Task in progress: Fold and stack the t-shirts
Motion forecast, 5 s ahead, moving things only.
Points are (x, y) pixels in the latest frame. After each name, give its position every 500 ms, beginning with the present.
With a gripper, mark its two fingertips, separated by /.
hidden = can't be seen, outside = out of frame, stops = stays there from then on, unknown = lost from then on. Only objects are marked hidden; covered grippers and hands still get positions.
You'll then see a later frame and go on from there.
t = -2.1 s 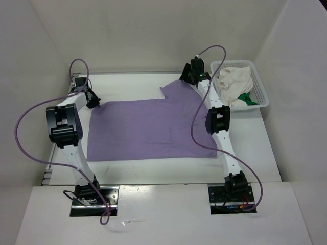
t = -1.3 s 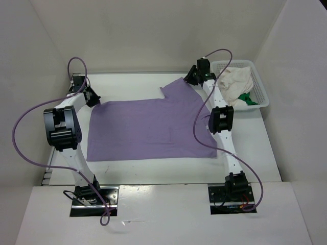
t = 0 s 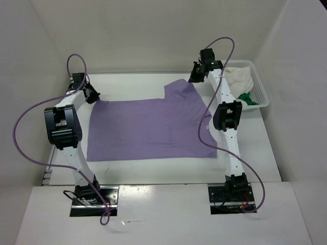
purple t-shirt: (154, 127) (153, 128) (152, 135) stops
left gripper: (100, 94)/(99, 100) (97, 98)/(97, 103) (90, 109)/(90, 112) (90, 111)/(91, 115) (90, 113)/(92, 117) (118, 117)/(115, 119) (134, 127)/(131, 129) (135, 126)/(132, 128) (135, 126)/(132, 128) (135, 124)/(132, 126) (135, 120)/(132, 123)
right gripper: (188, 81)/(190, 83) (193, 90)/(195, 92) (200, 108)/(202, 110) (203, 119)/(206, 118) (207, 129)/(209, 125) (192, 128)/(195, 128) (182, 120)/(187, 121) (179, 127)/(184, 128) (174, 136)/(177, 137) (176, 138)/(178, 138) (180, 135)/(182, 135)

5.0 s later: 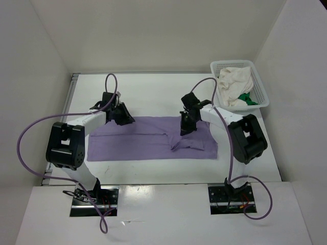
purple t-shirt: (152, 137) (152, 137) (152, 137) (152, 137) (148, 130) (144, 122) (142, 118) stops
left gripper: (135, 120)/(132, 123) (133, 123)/(130, 126) (132, 118)/(128, 121) (125, 116)/(122, 119) (120, 116)/(117, 119) (115, 115)/(112, 119) (115, 114)/(111, 117) (118, 111)/(114, 114) (123, 115)/(120, 117) (128, 110)/(125, 113) (132, 104)/(128, 107)
right gripper: (180, 135)/(182, 135) (186, 147)/(188, 148) (190, 146)/(192, 147) (193, 148)/(195, 148) (183, 125)/(185, 126) (172, 100)/(174, 102) (163, 93)/(166, 95) (157, 104)/(160, 106) (151, 122)/(155, 124) (150, 132)/(155, 135) (152, 132)/(154, 133)

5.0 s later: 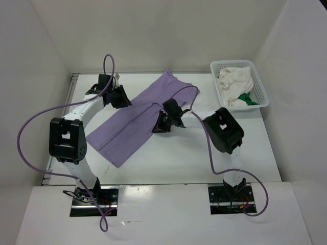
purple t-shirt: (142, 118) (155, 124) (164, 128) (159, 127) (153, 125) (152, 125) (152, 125) (152, 125) (152, 125) (152, 125) (153, 113)
left gripper: (132, 104)/(128, 107) (138, 96)/(130, 98) (158, 100)/(150, 101) (148, 96)/(140, 100) (137, 93)/(129, 98) (130, 125)/(125, 129) (127, 148)/(122, 152) (127, 160)/(120, 167) (128, 167)/(123, 172) (128, 170)/(127, 172) (131, 138)/(130, 140)
right gripper: (152, 132)/(154, 133) (172, 135)/(174, 136) (183, 137)/(187, 139) (182, 135)/(186, 136) (181, 132)/(185, 133) (178, 142)/(181, 144) (176, 154)/(180, 156) (175, 166)/(181, 169) (174, 170)/(178, 172) (173, 168)/(175, 169) (172, 134)/(173, 135)

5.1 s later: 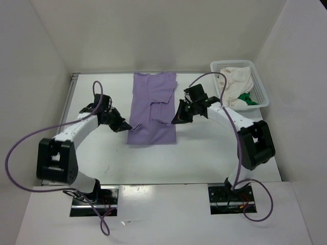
purple t-shirt: (153, 109) (154, 106) (154, 104) (154, 104) (154, 104) (156, 114) stops
left gripper: (132, 128)/(131, 129) (134, 110)/(132, 111) (135, 102)/(131, 107) (143, 108)/(139, 113) (143, 125)/(140, 128) (141, 139)/(135, 144) (144, 141)/(138, 145) (143, 147)/(137, 152) (139, 155)/(131, 162) (138, 150)/(133, 155) (137, 149)/(134, 153)
right gripper: (171, 122)/(173, 124) (175, 112)/(176, 113) (173, 107)/(175, 109) (175, 103)/(177, 105) (170, 130)/(172, 130) (179, 144)/(181, 145) (165, 130)/(168, 131) (156, 123)/(158, 124) (153, 120)/(155, 121) (169, 123)/(174, 126) (179, 143)/(186, 146)

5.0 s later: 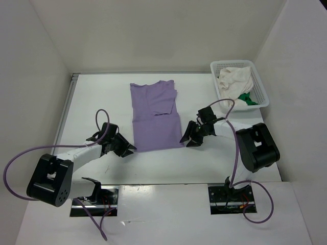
purple t-shirt: (156, 117) (156, 117) (157, 118) (158, 121) (157, 114) (160, 107) (160, 106) (160, 107) (159, 107) (160, 106) (155, 103)
left gripper: (137, 149)/(134, 153) (137, 150)/(135, 152) (135, 150)/(134, 152) (132, 139)/(130, 140) (134, 103)/(132, 104) (138, 92)/(136, 94) (144, 89)/(140, 93) (151, 110)/(145, 115) (142, 105)/(133, 113) (142, 105)/(135, 110) (140, 97)/(137, 98)
right gripper: (179, 142)/(186, 146) (182, 144)/(184, 146) (182, 147)/(183, 149) (182, 141)/(184, 142) (180, 105)/(181, 107) (179, 90)/(181, 92) (177, 89)/(179, 91) (164, 91)/(166, 92) (161, 91)/(164, 93) (164, 79)/(171, 83) (177, 87)/(184, 91)

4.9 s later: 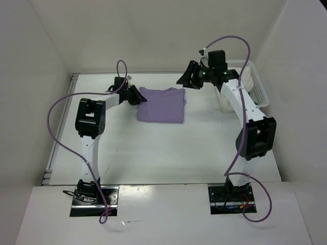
purple t-shirt: (161, 106) (129, 91) (87, 94) (85, 97) stops
white t-shirt: (235, 85) (235, 85) (235, 85) (235, 85) (235, 85) (235, 85) (235, 86) (231, 80) (226, 70) (186, 83) (173, 119)
left gripper: (147, 101)/(144, 102) (114, 83)/(110, 86) (88, 91)/(82, 107) (81, 94)/(74, 120) (138, 110)/(128, 121) (159, 124)/(152, 128) (160, 129)/(155, 132) (160, 121)/(154, 124) (159, 107)/(153, 111) (121, 97)/(116, 106) (132, 108)/(124, 116)
right gripper: (176, 83)/(183, 87) (180, 102)/(186, 106) (179, 105)/(186, 108) (184, 110)/(186, 112) (196, 93)/(198, 95) (216, 75)/(221, 79) (222, 76)/(227, 80) (217, 61)/(220, 65) (209, 35)/(211, 39) (195, 19)/(198, 23) (197, 79)/(199, 82)

